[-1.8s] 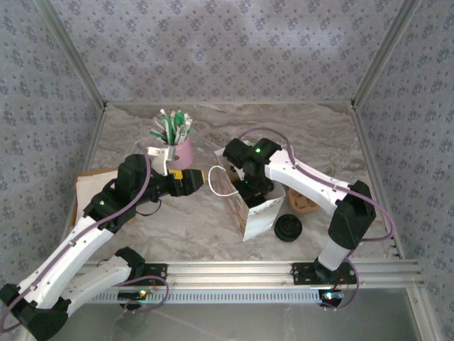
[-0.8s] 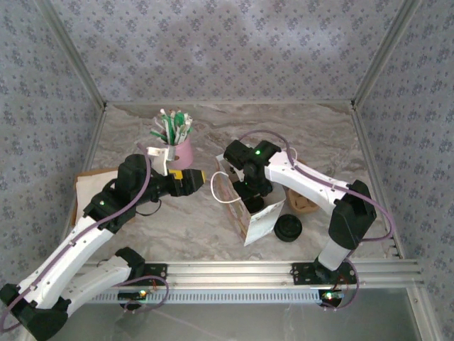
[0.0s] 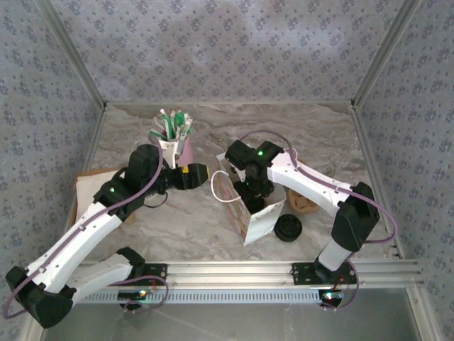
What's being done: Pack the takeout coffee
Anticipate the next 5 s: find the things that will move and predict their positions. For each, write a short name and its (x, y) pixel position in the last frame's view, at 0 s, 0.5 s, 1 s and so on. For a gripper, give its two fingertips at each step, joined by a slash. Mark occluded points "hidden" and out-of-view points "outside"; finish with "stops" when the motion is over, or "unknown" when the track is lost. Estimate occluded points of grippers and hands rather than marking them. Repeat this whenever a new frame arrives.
robot's left gripper: (191, 170)/(208, 170) (199, 156)/(213, 154) (211, 158)/(220, 156) stops

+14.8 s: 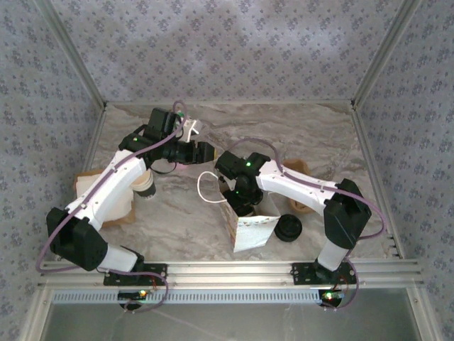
robot's left gripper: (207, 158)/(216, 156) (206, 157)/(216, 156) (206, 157)/(216, 156) (206, 157)/(216, 156) (206, 157)/(216, 156) (206, 157)/(215, 156) (206, 157)/(215, 155) (204, 154)/(213, 153) (201, 151)/(211, 149) (201, 151)/(211, 149) (201, 147)/(210, 145)

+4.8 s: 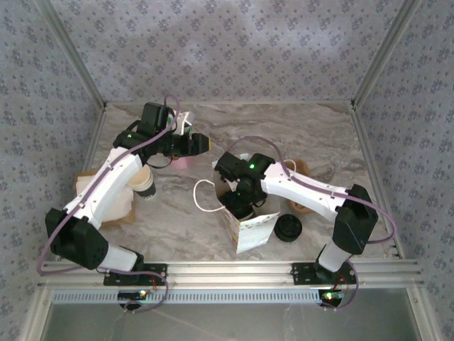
robot's left gripper: (201, 148)/(210, 146) (201, 146)/(211, 144) (201, 146)/(211, 144) (200, 145)/(210, 143) (198, 145)/(210, 142) (194, 143)/(209, 141) (191, 142)/(207, 140) (186, 141)/(204, 138) (176, 136)/(195, 135) (165, 132)/(186, 129) (153, 127)/(173, 118)
robot's right gripper: (229, 213)/(250, 201) (228, 210)/(250, 198) (227, 209)/(250, 196) (226, 206)/(250, 194) (226, 204)/(250, 192) (227, 201)/(252, 189) (226, 197)/(252, 184) (228, 191)/(254, 178) (242, 186)/(266, 172) (253, 154)/(277, 145) (259, 129)/(281, 127)

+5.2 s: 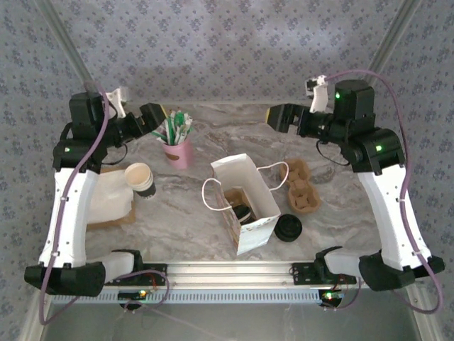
white wrapped straw: (168, 145) (168, 145) (168, 145) (168, 145) (168, 145) (168, 145) (168, 145) (168, 145) (157, 127) (166, 115) (196, 129)
robot's left gripper: (145, 124)/(164, 113) (134, 124)/(151, 109) (132, 137)/(150, 121) (124, 155)/(141, 141) (144, 141)/(155, 134) (155, 138)/(164, 133) (158, 140)/(165, 137) (159, 141)/(162, 140) (148, 127)/(149, 126) (145, 120)/(146, 120) (172, 132)/(172, 132)
robot's right gripper: (268, 114)/(289, 118) (296, 98)/(312, 111) (293, 98)/(305, 112) (277, 89)/(289, 101) (261, 102)/(272, 109) (264, 103)/(274, 109) (265, 106)/(275, 113) (266, 108)/(276, 114) (269, 106)/(280, 112) (275, 106)/(286, 113) (278, 108)/(289, 115)

